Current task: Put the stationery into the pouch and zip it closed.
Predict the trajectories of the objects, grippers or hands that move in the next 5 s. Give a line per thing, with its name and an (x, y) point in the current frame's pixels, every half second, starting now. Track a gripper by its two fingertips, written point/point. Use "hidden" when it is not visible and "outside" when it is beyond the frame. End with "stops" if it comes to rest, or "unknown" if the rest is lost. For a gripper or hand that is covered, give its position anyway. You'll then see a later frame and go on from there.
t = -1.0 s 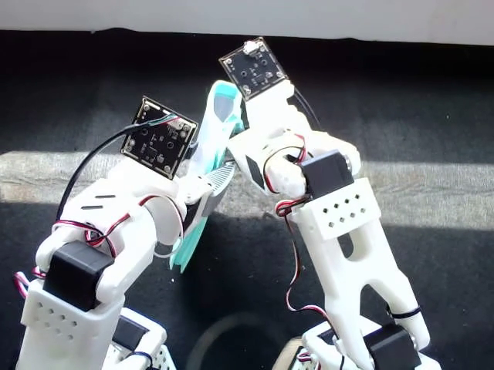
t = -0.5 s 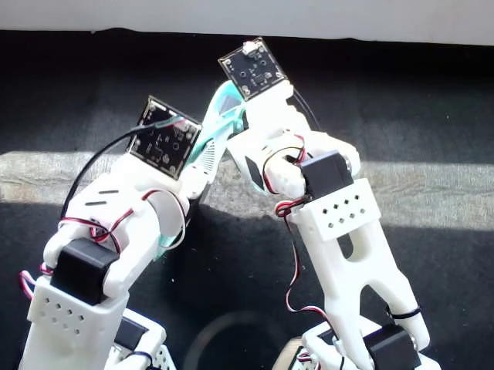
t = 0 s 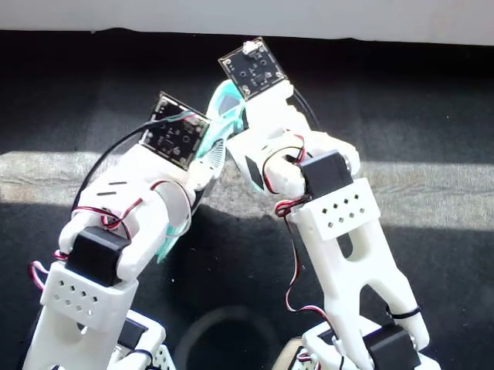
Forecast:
translucent teal zipper pouch: (194, 171) (189, 179) (182, 183) (179, 182) (175, 179) (173, 192) (174, 189) (184, 189) (199, 194) (195, 197) (179, 200)
left gripper: (211, 136)/(223, 140) (194, 163)/(206, 168) (176, 189)/(188, 194) (168, 197)/(179, 201) (159, 191)/(172, 195) (153, 206)/(165, 210) (156, 195)/(169, 199) (173, 177)/(186, 182) (197, 159)/(210, 164) (198, 147)/(211, 152) (180, 146)/(194, 150)
right gripper: (237, 126)/(245, 120) (234, 108)/(242, 100) (221, 103)/(228, 95) (204, 100)/(210, 91) (190, 94)/(196, 85) (325, 120)/(341, 112) (364, 94)/(385, 85) (355, 107)/(379, 99) (336, 157)/(361, 151) (312, 202)/(331, 198) (290, 240)/(299, 237)

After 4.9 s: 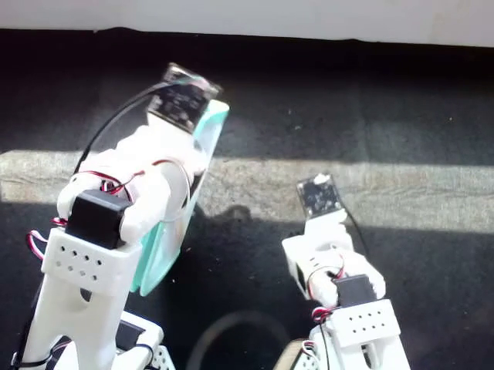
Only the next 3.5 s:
translucent teal zipper pouch: (181, 198) (168, 208) (170, 205) (184, 189) (195, 170) stops
left gripper: (185, 140)/(198, 145) (159, 167)/(175, 170) (162, 157)/(178, 160) (193, 132)/(205, 141) (192, 141)/(209, 147) (153, 153)/(180, 152) (84, 185)/(112, 178) (91, 226)/(107, 225)
right gripper: (290, 237)/(299, 234) (288, 252)/(296, 249) (288, 236)/(297, 233) (289, 259)/(297, 256) stops

